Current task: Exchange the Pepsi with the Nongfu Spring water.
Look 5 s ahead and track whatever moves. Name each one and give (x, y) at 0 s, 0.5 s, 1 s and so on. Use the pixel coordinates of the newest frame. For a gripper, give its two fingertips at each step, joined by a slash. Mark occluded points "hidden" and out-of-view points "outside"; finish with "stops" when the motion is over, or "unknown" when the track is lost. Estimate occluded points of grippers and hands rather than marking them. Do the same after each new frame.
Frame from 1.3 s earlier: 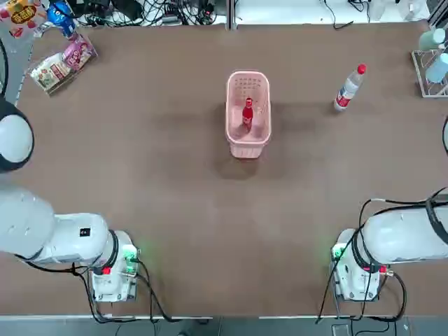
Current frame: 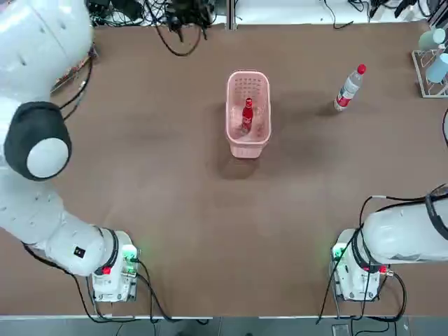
small red cola bottle: (247, 116) (247, 116) (247, 116) (247, 116) (247, 116) (247, 115) (245, 97) (226, 59) (197, 51) (167, 67) (142, 84)
clear water bottle with red cap: (349, 89) (349, 89) (349, 89) (349, 89) (349, 89) (349, 90) (349, 90) (349, 85) (332, 79) (304, 74) (274, 73)
left gripper: (182, 42)/(206, 40) (221, 78)/(242, 78) (237, 97)/(253, 97) (240, 106)/(256, 106) (242, 106)/(254, 106) (244, 105)/(252, 105) (242, 86)/(250, 86) (219, 44)/(230, 43) (188, 34)/(198, 31) (158, 53)/(168, 50) (133, 71)/(142, 68)
right gripper: (370, 19)/(395, 18) (353, 60)/(374, 57) (348, 74)/(368, 71) (351, 77)/(370, 74) (351, 80)/(366, 77) (352, 83)/(362, 81) (353, 83)/(362, 81) (354, 75)/(363, 74) (337, 66)/(346, 65) (306, 60)/(316, 59) (275, 58)/(286, 57)

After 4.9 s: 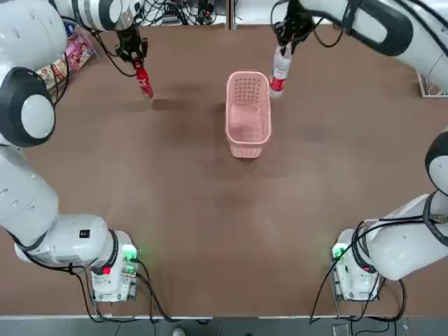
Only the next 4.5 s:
small red cola bottle: (143, 81) (141, 94) (142, 98) stops
clear water bottle with red cap: (281, 71) (254, 89) (246, 104) (242, 115) (242, 118) (243, 118) stops
left gripper: (134, 68)/(143, 65) (133, 82)/(141, 79) (131, 86)/(143, 83) (124, 81)/(142, 77) (106, 50)/(130, 45) outside outside outside outside outside
right gripper: (282, 55)/(293, 54) (253, 76)/(263, 76) (244, 95)/(253, 94) (239, 109)/(248, 107) (237, 113)/(248, 110) (236, 111)/(254, 106) (243, 89)/(266, 84) (277, 46)/(301, 43) (314, 18)/(338, 16) outside

